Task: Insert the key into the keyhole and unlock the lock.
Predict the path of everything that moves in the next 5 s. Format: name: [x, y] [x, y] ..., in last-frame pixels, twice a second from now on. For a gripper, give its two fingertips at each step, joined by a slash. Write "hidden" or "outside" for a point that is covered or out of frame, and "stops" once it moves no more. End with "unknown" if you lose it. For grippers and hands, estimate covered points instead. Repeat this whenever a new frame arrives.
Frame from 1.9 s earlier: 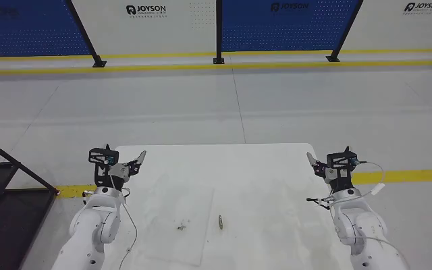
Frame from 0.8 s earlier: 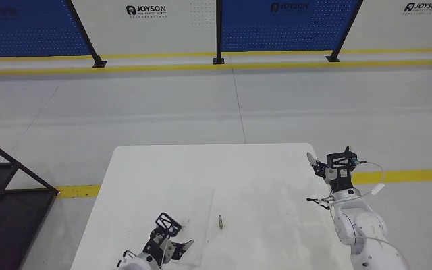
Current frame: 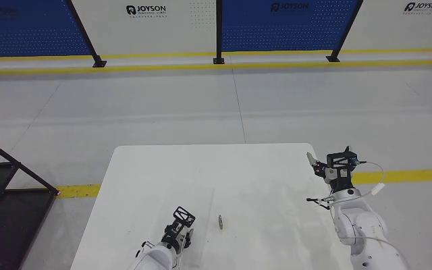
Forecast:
robot's left gripper: [177, 219]/[195, 233] [178, 221]/[190, 230] [179, 223]/[188, 229] [180, 224]/[185, 227] [182, 224]/[182, 224] [181, 215]/[182, 215] [168, 207]/[168, 207] [160, 209]/[160, 209] stops
robot's right gripper: [306, 154]/[349, 149] [306, 154]/[349, 149] [306, 154]/[349, 149] [306, 154]/[349, 149] [306, 154]/[349, 149] [306, 154]/[349, 149] [305, 158]/[348, 152] [231, 233]/[257, 200] [209, 245]/[236, 216] [209, 233]/[232, 214] [216, 223]/[223, 217]

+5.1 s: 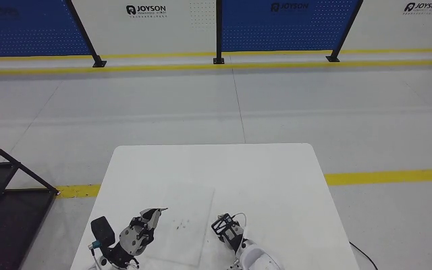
small silver key: [162, 209] [161, 205] [164, 205] [176, 210] [185, 210] [192, 208] [198, 207] [204, 205] stops
brass padlock: [220, 222] [220, 205] [216, 206] [219, 197] [219, 197] [219, 200] [219, 203] [219, 203] [219, 201] stops
robot's left gripper: [160, 209]/[160, 209] [158, 204]/[158, 205] [159, 203]/[159, 203] [169, 208]/[169, 209] [181, 207]/[181, 208] [189, 206]/[189, 206] [192, 205]/[192, 205] [196, 202]/[196, 203] [198, 201]/[197, 201] [199, 201]/[199, 201] [200, 195]/[198, 206]
robot's right gripper: [218, 220]/[220, 219] [215, 203]/[216, 202] [211, 205]/[211, 205] [214, 191]/[215, 191] [219, 196]/[219, 195] [216, 200]/[216, 199] stops

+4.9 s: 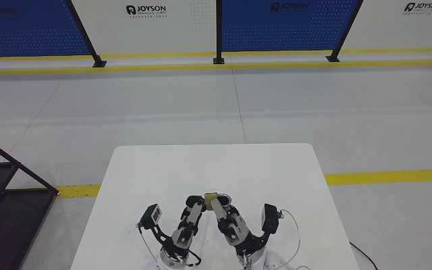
robot's left gripper: [200, 196]/[198, 206] [196, 200]/[195, 208] [197, 203]/[197, 206] [196, 202]/[196, 207] [195, 202]/[195, 206] [196, 205]/[196, 205] [199, 208]/[200, 209] [201, 211]/[201, 212] stops

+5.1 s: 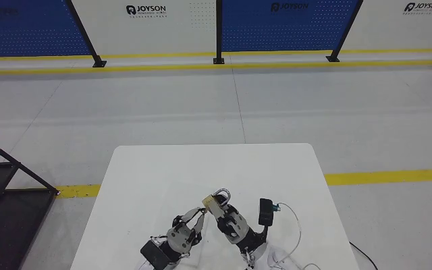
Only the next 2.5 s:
small silver key: [206, 209] [196, 223] [188, 234] [192, 232] [195, 230] [195, 230]
brass padlock: [215, 200] [200, 215] [189, 226] [193, 223] [196, 221] [196, 221]
robot's left gripper: [198, 208]/[205, 215] [132, 194]/[168, 227] [117, 195]/[153, 223] stops
robot's right gripper: [209, 199]/[209, 199] [201, 207]/[202, 206] [183, 228]/[184, 227] [175, 238]/[196, 219] [182, 235]/[209, 209] [203, 228]/[232, 200]

